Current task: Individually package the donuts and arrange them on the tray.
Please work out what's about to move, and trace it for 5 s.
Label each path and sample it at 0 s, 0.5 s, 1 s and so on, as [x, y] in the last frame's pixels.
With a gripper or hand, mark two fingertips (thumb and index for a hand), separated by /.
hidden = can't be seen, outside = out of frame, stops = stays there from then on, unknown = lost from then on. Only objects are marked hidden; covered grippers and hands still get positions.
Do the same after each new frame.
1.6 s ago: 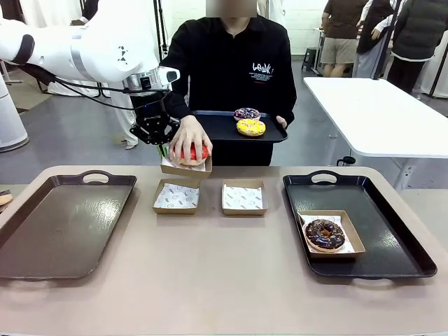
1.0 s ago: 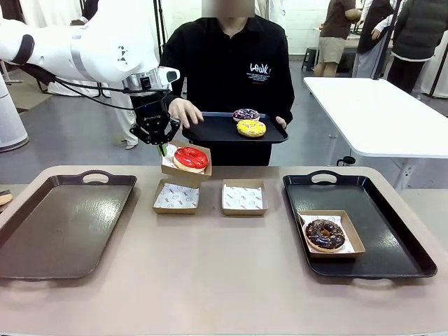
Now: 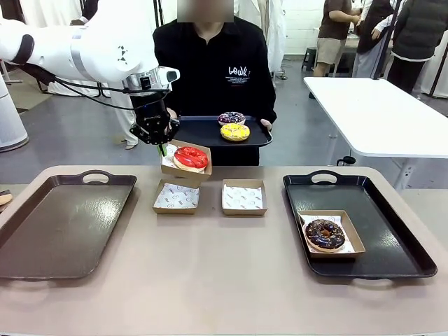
red glazed donut: [190, 159] [161, 170] [132, 180] [106, 191] [97, 201] [97, 201] [88, 203] [57, 213] [42, 226] [45, 235] [49, 234]
paper-lined cardboard box: [186, 160] [155, 171] [123, 182] [96, 193] [87, 201] [87, 201] [77, 203] [48, 213] [34, 227] [37, 236] [40, 234]
dark donut with pink and white sprinkles: [232, 120] [234, 118] [237, 117] [240, 115] stops
yellow sprinkled donut: [235, 132] [238, 130] [241, 128] [244, 126] [246, 123] [246, 122] [245, 122] stops
small black serving tray: [220, 131] [223, 129] [225, 128] [228, 126] [230, 124] stops
hand on the left: [175, 118]/[171, 127] [177, 120]/[173, 128] [179, 122]/[174, 129] [181, 123]/[176, 129] [185, 119]/[179, 125] stops
hand on the right: [261, 120]/[267, 132] [264, 119]/[269, 131] [267, 117]/[272, 129] [271, 116]/[275, 127] [275, 115]/[279, 127] [276, 114]/[279, 126] [273, 113]/[277, 125] [272, 114]/[276, 126] [271, 114]/[275, 126] [272, 115]/[276, 126] outside
robot's left gripper: [164, 156]/[164, 156] [155, 152]/[155, 152] [103, 161]/[103, 161] [71, 188]/[70, 188] [62, 198]/[62, 198] [62, 197]/[62, 197] [58, 196]/[58, 197] [13, 211]/[13, 211] outside [8, 229]/[8, 229] [11, 228]/[10, 228]
robot's right gripper: outside outside [411, 143]/[396, 111] [346, 151]/[323, 130] [328, 157]/[305, 137] [329, 159]/[306, 140] [326, 155]/[301, 138] [295, 156]/[268, 144] [276, 169]/[251, 160] [280, 186]/[254, 184] [280, 186]/[254, 185]

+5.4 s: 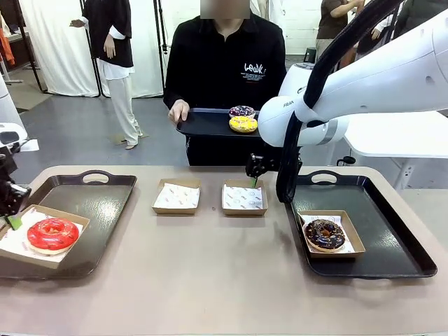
red glazed donut: [53, 236] [68, 228] [71, 232] [76, 238] [80, 240] [80, 242] [77, 245] stops
paper-lined cardboard box: [43, 236] [56, 228] [60, 233] [65, 238] [69, 240] [69, 243] [67, 247] stops
paper-lined cardboard box: [244, 197] [244, 197] [244, 197] [244, 197] [244, 197] [244, 197] [244, 198] [241, 198] [245, 182] [249, 161] [252, 150]
hand on the left: [183, 120]/[176, 124] [183, 120]/[176, 124] [183, 120]/[176, 125] [184, 120]/[176, 125] [185, 120]/[176, 124] [184, 120]/[175, 124] [184, 120]/[175, 124] [185, 120]/[175, 123] [183, 118]/[175, 125] [182, 115]/[175, 127] [201, 106]/[196, 118]
robot's left gripper: [16, 229]/[16, 229] [31, 221]/[30, 221] [35, 227]/[35, 227] [41, 232]/[40, 232] [46, 235]/[46, 235] [54, 236]/[38, 236] [59, 235]/[32, 235] [62, 233]/[26, 233] [56, 218]/[28, 227] outside outside
robot's right gripper: [280, 187]/[254, 186] [275, 197]/[250, 195] [274, 197]/[249, 194] [274, 197]/[249, 194] [274, 197]/[250, 194] [269, 198]/[254, 196] [265, 199]/[257, 198] [261, 199]/[261, 199] [263, 184]/[263, 184] [273, 151]/[273, 151] [276, 148]/[276, 148]

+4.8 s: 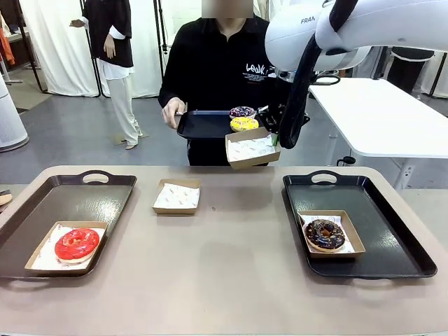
dark donut with pink and white sprinkles: [242, 113] [241, 113] [241, 115] [242, 119] [247, 135] [251, 149] [252, 151] [252, 151] [257, 149] [289, 140] [330, 153]
paper-lined cardboard box: [252, 148] [253, 152] [253, 152] [253, 152] [253, 152] [253, 153] [253, 154] [253, 154] [259, 151] [294, 141] [337, 155]
yellow sprinkled donut: [244, 125] [243, 125] [243, 127] [244, 129] [247, 129] [248, 130] [243, 130] [236, 131] [229, 133] [230, 132] [238, 131]
small black serving tray: [229, 125] [227, 125] [228, 128] [229, 130] [231, 130] [232, 130] [227, 130] [219, 131] [212, 134] [214, 133] [222, 131]
hand on the left: [181, 113]/[175, 128] [232, 96]/[228, 102] [240, 108]/[244, 110] [248, 120]/[257, 119] [259, 130]/[262, 135] [263, 135]/[261, 144] [223, 124]/[221, 133] [167, 127]/[165, 135] [162, 130]/[158, 135] [164, 129]/[159, 134] [172, 126]/[168, 132]
hand on the right: [273, 116]/[277, 127] [272, 116]/[276, 127] [272, 118]/[276, 129] [272, 119]/[276, 130] [274, 119]/[278, 131] [275, 120]/[279, 131] [271, 120]/[275, 131] [264, 121]/[268, 131] [256, 121]/[261, 132] [258, 120]/[263, 131] [266, 120]/[272, 131]
robot's left gripper: outside outside outside outside outside outside outside outside outside [16, 147]/[8, 174] [79, 136]/[57, 154]
robot's right gripper: [276, 145]/[276, 145] [276, 149]/[276, 149] [276, 149]/[276, 149] [276, 149]/[276, 149] [276, 149]/[276, 149] [276, 149]/[276, 149] [276, 149]/[276, 149] [276, 149]/[276, 149] [276, 149]/[276, 149] [322, 133]/[321, 133] [363, 151]/[362, 151]

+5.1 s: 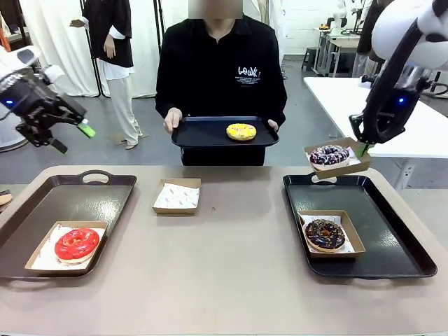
dark donut with pink and white sprinkles: [330, 157] [318, 169] [316, 171] [317, 171] [317, 171] [318, 171] [315, 174] [316, 179] [321, 182] [326, 186] [327, 188]
paper-lined cardboard box: [337, 158] [326, 169] [323, 171] [324, 171] [324, 171] [324, 171] [321, 174] [322, 179] [327, 182] [332, 186] [334, 187]
hand on the left: [175, 127]/[171, 132] [182, 125]/[177, 129] [182, 123]/[178, 128] stops
robot's left gripper: [90, 138]/[66, 154] [126, 160]/[97, 165] [146, 189]/[117, 190] [150, 191]/[122, 192] [150, 190]/[122, 191] [151, 188]/[123, 189] [161, 184]/[133, 186] [164, 187]/[137, 188] [165, 189]/[138, 191] [169, 192]/[142, 193] [172, 196]/[146, 197]
robot's right gripper: [361, 155]/[361, 155] [348, 166]/[348, 166] [345, 169]/[345, 169] [346, 168]/[345, 168] [346, 168]/[345, 168] [347, 168]/[347, 168] [343, 170]/[342, 170] [339, 178]/[338, 178] [348, 180]/[348, 180] [354, 183]/[353, 183] [351, 186]/[351, 186]

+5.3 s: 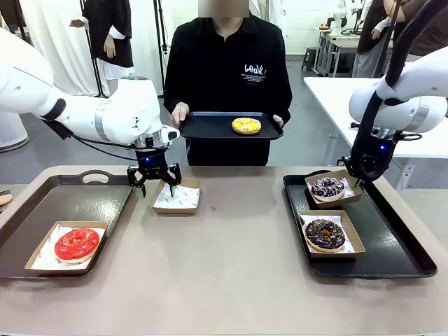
yellow sprinkled donut: [246, 126] [248, 125] [249, 125] [249, 125] [248, 125] [247, 125] [245, 125] [243, 126] [238, 119] [224, 124] [204, 149]
paper-lined cardboard box: [177, 196] [178, 196] [178, 196] [180, 191] [185, 180] [189, 169] [194, 161] [200, 153] stops
hand on the left: [182, 120]/[177, 125] [183, 119]/[178, 125] [185, 119]/[180, 124] [185, 118]/[180, 124] [185, 118]/[179, 124] [184, 118]/[178, 123] [214, 120]/[210, 126] [245, 123]/[241, 128] [254, 117]/[250, 121] [242, 124]/[235, 128] [218, 152]/[206, 155]
robot's left gripper: [172, 196]/[145, 197] [164, 199]/[155, 199] [162, 198]/[159, 198] [161, 197]/[160, 197] [161, 195]/[161, 195] [169, 168]/[168, 168] [177, 149]/[176, 149] [181, 149]/[180, 149] stops
robot's right gripper: [354, 187]/[353, 187] [363, 188]/[347, 186] [369, 187]/[343, 183] [371, 185]/[343, 181] [372, 180]/[343, 174] [412, 155]/[396, 129] outside outside stops

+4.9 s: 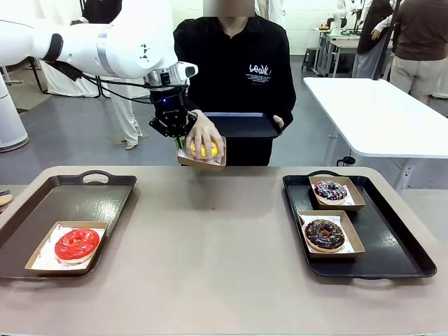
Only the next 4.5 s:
yellow sprinkled donut: [204, 149] [204, 149] [203, 150] [176, 152] [111, 159] [91, 183] [88, 187] [92, 189] [92, 193] [89, 197]
paper-lined cardboard box: [202, 150] [201, 150] [199, 149] [172, 151] [104, 157] [84, 180] [81, 184] [86, 186] [87, 191] [84, 194]
small black serving tray: [230, 125] [227, 127] [225, 128] [220, 129] [214, 131] [215, 130] [234, 126] [263, 118] [288, 109] [308, 105]
hand on the left: [222, 154]/[209, 158] [204, 142]/[195, 147] [187, 131]/[181, 136] [174, 125]/[169, 130] [167, 128]/[162, 133] [166, 127]/[161, 132] [189, 127]/[186, 134] [223, 122]/[223, 130] [259, 114]/[259, 121] [300, 114]/[296, 119]
hand on the right: [274, 116]/[279, 128] [272, 117]/[277, 129] [269, 118]/[274, 130] [265, 119]/[270, 130] [258, 120]/[264, 131] [258, 119]/[264, 130] [272, 114]/[279, 121] [287, 104]/[298, 109] [295, 95]/[309, 98] [296, 91]/[312, 93]
robot's left gripper: [181, 148]/[181, 148] [181, 148]/[181, 148] [181, 148]/[181, 148] [155, 138]/[155, 138] [82, 154]/[81, 154] [57, 180]/[57, 180] [60, 182]/[60, 182] [64, 182]/[64, 182] [68, 188]/[68, 188] [67, 192]/[66, 192]

